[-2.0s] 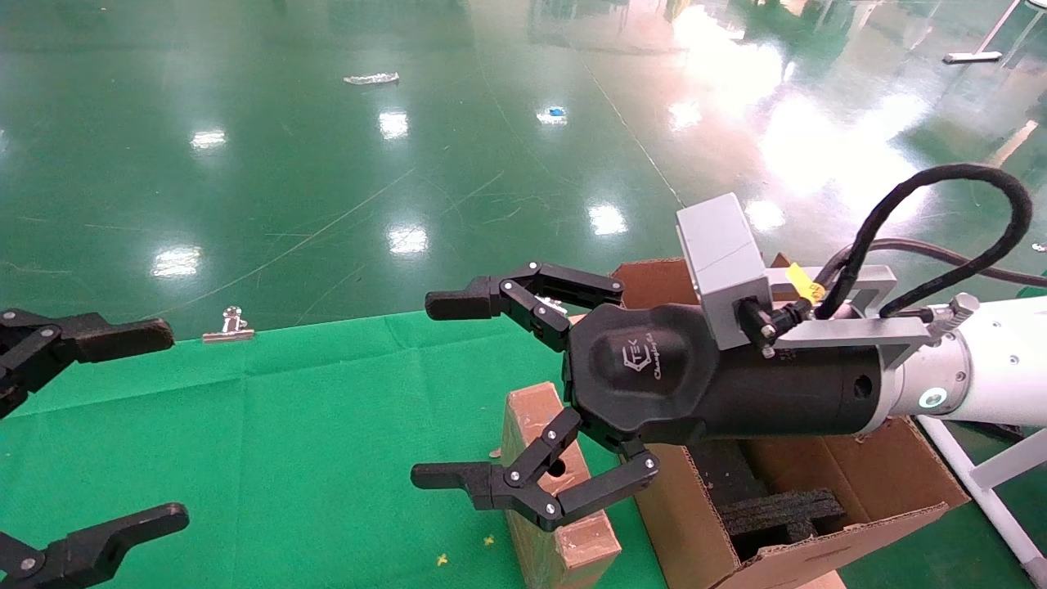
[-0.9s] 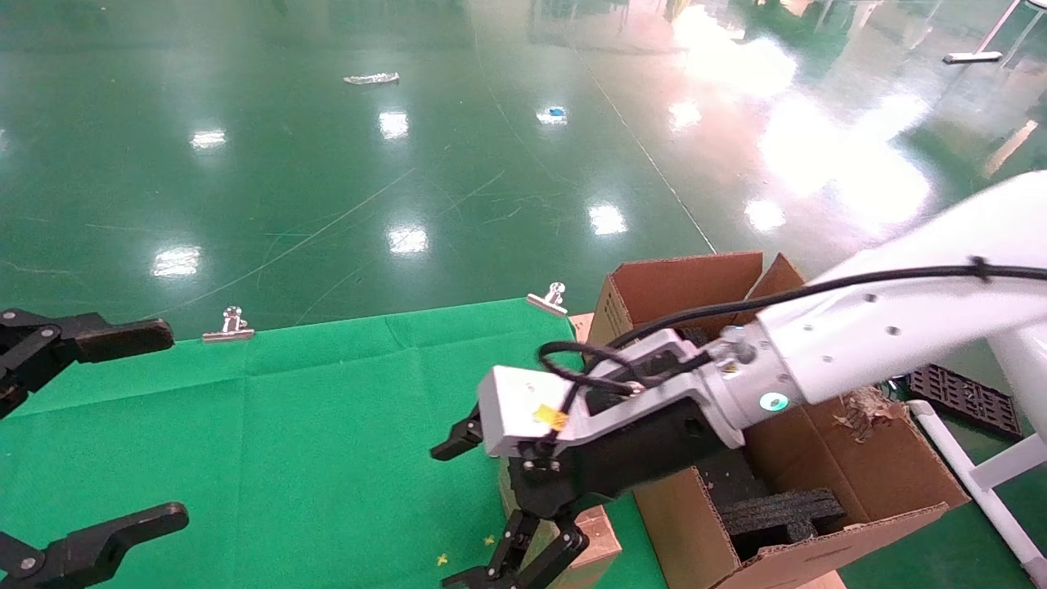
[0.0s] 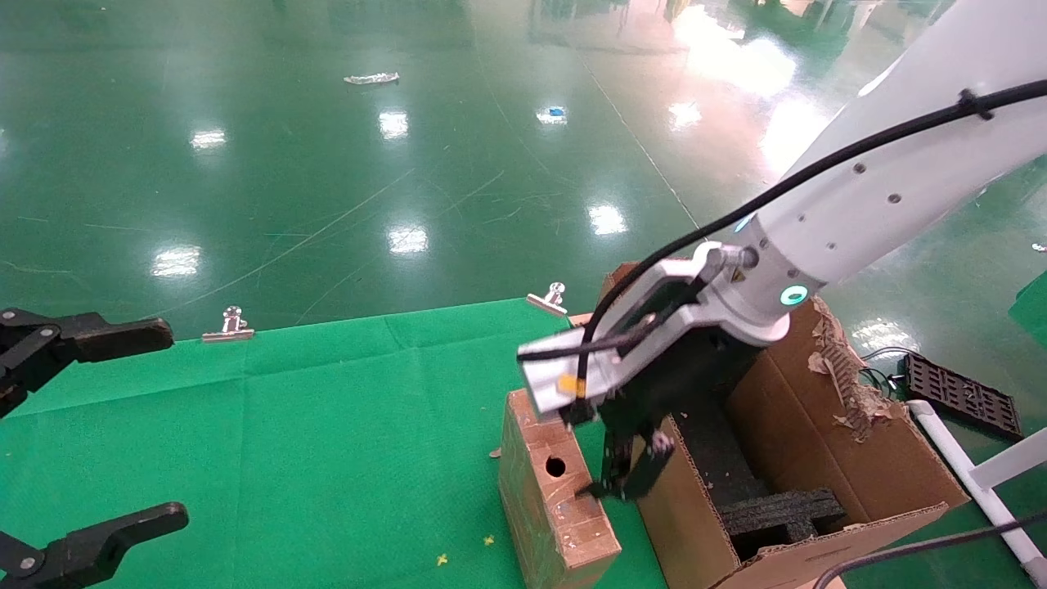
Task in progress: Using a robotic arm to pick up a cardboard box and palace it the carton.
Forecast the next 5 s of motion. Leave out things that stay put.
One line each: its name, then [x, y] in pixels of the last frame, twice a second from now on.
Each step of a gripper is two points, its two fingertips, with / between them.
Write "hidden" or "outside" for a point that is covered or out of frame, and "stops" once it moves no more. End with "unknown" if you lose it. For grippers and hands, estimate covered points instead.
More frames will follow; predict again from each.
small brown cardboard box: [551, 497] [553, 497] [555, 497] [556, 496] [558, 496] [567, 491] [619, 433] [698, 339] [778, 245] [811, 326] [815, 391]
robot's left gripper: outside/[37, 414] outside/[37, 414] outside/[37, 414] outside/[37, 414] outside/[37, 414] outside/[42, 417] [72, 557]/[65, 433] [89, 511]/[86, 462] [91, 491]/[90, 480] [91, 491]/[90, 480] [89, 511]/[86, 462]
robot's right gripper: [573, 494]/[541, 413] [587, 501]/[558, 421] [561, 468]/[579, 400] [542, 495]/[577, 439] [546, 516]/[580, 459] [561, 520]/[590, 467] [561, 497]/[580, 463] [573, 289]/[583, 278] [749, 217]/[760, 211] [811, 332]/[822, 329] [819, 379]/[830, 376]

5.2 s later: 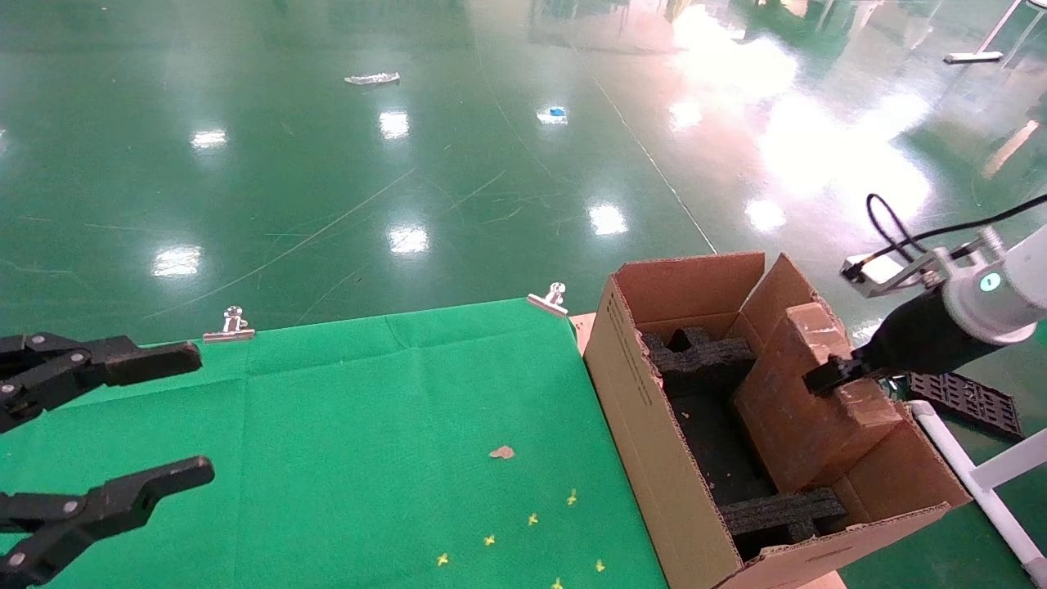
small brown cardboard box: [811, 401] [788, 417] [780, 420] [765, 433] [749, 445] stops
robot's left gripper: [85, 528]/[79, 450] [60, 576]/[54, 423] outside/[38, 414] stops
robot's right gripper: [812, 392]/[824, 389] [788, 418]/[798, 415] [781, 423]/[791, 420] [785, 427]/[800, 422] [776, 418]/[810, 408] [753, 300]/[799, 283] [727, 197]/[774, 170] [636, 220]/[673, 187] [541, 271]/[569, 225] [475, 332]/[496, 263] [440, 431]/[450, 318]

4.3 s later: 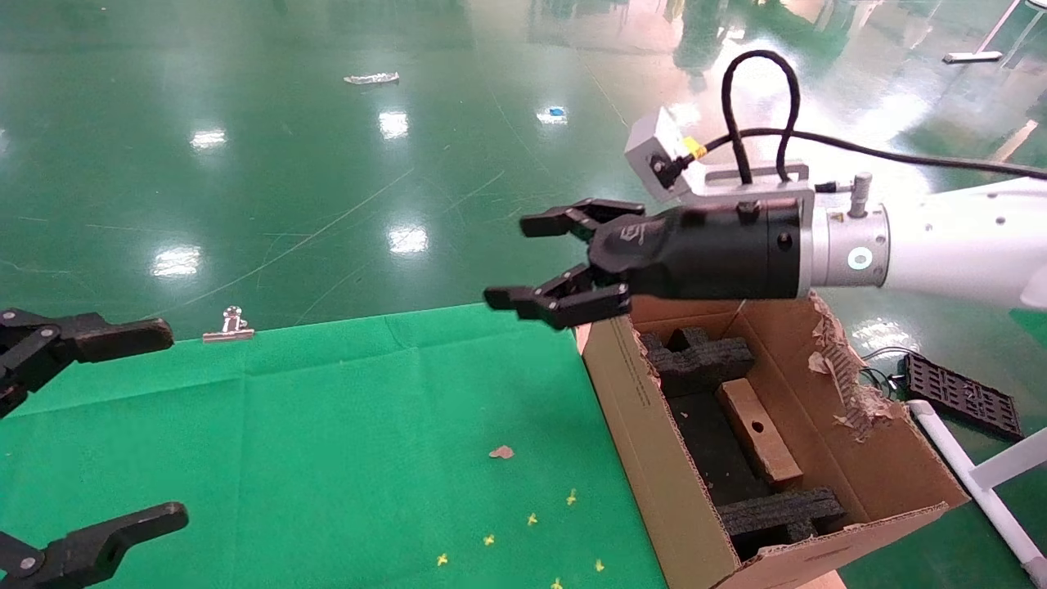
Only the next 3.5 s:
robot's right gripper: [497, 305]/[521, 247] [450, 386]/[465, 293] [436, 485]/[440, 348] [436, 485]/[440, 348] [437, 479]/[441, 345] stops

